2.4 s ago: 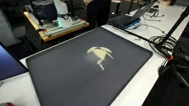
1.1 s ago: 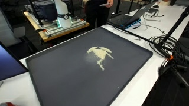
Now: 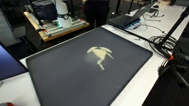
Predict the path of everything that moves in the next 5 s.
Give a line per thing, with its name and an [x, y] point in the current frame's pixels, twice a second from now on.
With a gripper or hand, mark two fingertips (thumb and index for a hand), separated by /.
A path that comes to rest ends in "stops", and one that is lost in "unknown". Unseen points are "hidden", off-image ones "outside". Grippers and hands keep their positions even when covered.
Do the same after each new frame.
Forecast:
white plastic scraper: hidden hidden hidden hidden hidden hidden [102, 0] [102, 12] [105, 26] [109, 34] [112, 35]
hand on the right: outside outside outside outside [112, 11]/[113, 12] [108, 7]/[109, 9] [105, 4]/[106, 6] [106, 3]/[107, 5] outside outside outside
hand on the left: outside outside outside outside [86, 3]/[85, 5] [84, 2]/[83, 3] [81, 2]/[80, 4] outside outside outside outside
gripper: outside outside outside outside outside outside outside [99, 15]/[100, 15] [102, 29]/[103, 29] [107, 36]/[107, 36] [109, 37]/[109, 37]

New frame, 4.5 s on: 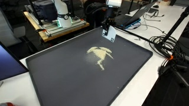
white plastic scraper: [109, 34] [112, 35] [117, 35] [120, 40] [120, 42] [117, 39] [110, 35] [105, 34] [100, 35] [96, 36] [90, 39]
gripper: [106, 35]/[107, 35] [109, 37]/[109, 37] [114, 36]/[114, 36] [117, 41]/[117, 41] [117, 43]/[117, 43] [114, 42]/[114, 42] [108, 37]/[109, 36] [102, 34]/[102, 34] [101, 34]/[101, 34] [96, 36]/[96, 36] [90, 38]/[90, 38]

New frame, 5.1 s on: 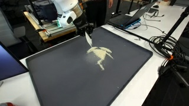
white plastic scraper: [89, 39] [88, 45] [85, 48] [82, 50] [80, 50] [83, 48] [89, 44] [96, 40] [99, 37] [104, 38] [105, 46]
gripper: [90, 38]/[90, 38] [90, 43]/[91, 43] [89, 47]/[89, 47] [86, 49]/[86, 49] [84, 49]/[84, 49] [86, 47]/[86, 47] [93, 43]/[94, 43] [94, 40]/[95, 40] [96, 36]/[96, 36] [100, 37]/[100, 37] [101, 44]/[101, 44]

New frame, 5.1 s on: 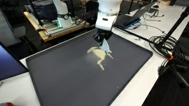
white plastic scraper: [105, 47] [99, 53] [96, 56] [94, 59] [89, 57] [84, 54] [80, 48] [80, 41] [85, 33] [91, 29] [94, 28]
gripper: [100, 45]/[101, 45] [96, 51]/[96, 50] [94, 55]/[94, 54] [94, 56]/[94, 55] [90, 55]/[90, 55] [85, 52]/[86, 51] [82, 47]/[82, 47] [82, 41]/[82, 41] [85, 35]/[86, 35] [89, 32]/[90, 32] [91, 31]/[92, 31]

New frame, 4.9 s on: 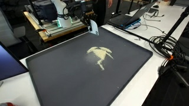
white plastic scraper: [94, 28] [96, 27] [98, 33] [100, 38] [102, 43] [102, 47] [102, 50] [102, 50] [100, 51] [98, 52] [97, 52]
gripper: [92, 31]/[92, 31] [94, 31]/[94, 30] [100, 32]/[100, 32] [100, 40]/[100, 40] [99, 45]/[100, 45] [99, 48]/[99, 48] [99, 50]/[99, 50] [99, 51]/[99, 51] [97, 52]/[97, 52] [94, 53]/[94, 53] [92, 54]/[92, 54]

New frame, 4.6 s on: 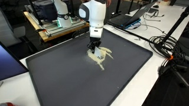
white plastic scraper: [97, 53] [97, 52] [97, 49] [100, 38] [106, 29] [108, 27] [110, 25] [113, 23] [118, 26] [119, 30] [119, 32]
gripper: [93, 53]/[94, 53] [92, 54]/[92, 54] [94, 50]/[94, 50] [97, 40]/[97, 40] [104, 31]/[104, 31] [107, 29]/[107, 29] [105, 29]/[105, 29] [110, 25]/[110, 25] [115, 28]/[115, 28] [117, 32]/[117, 32] [117, 34]/[117, 34]

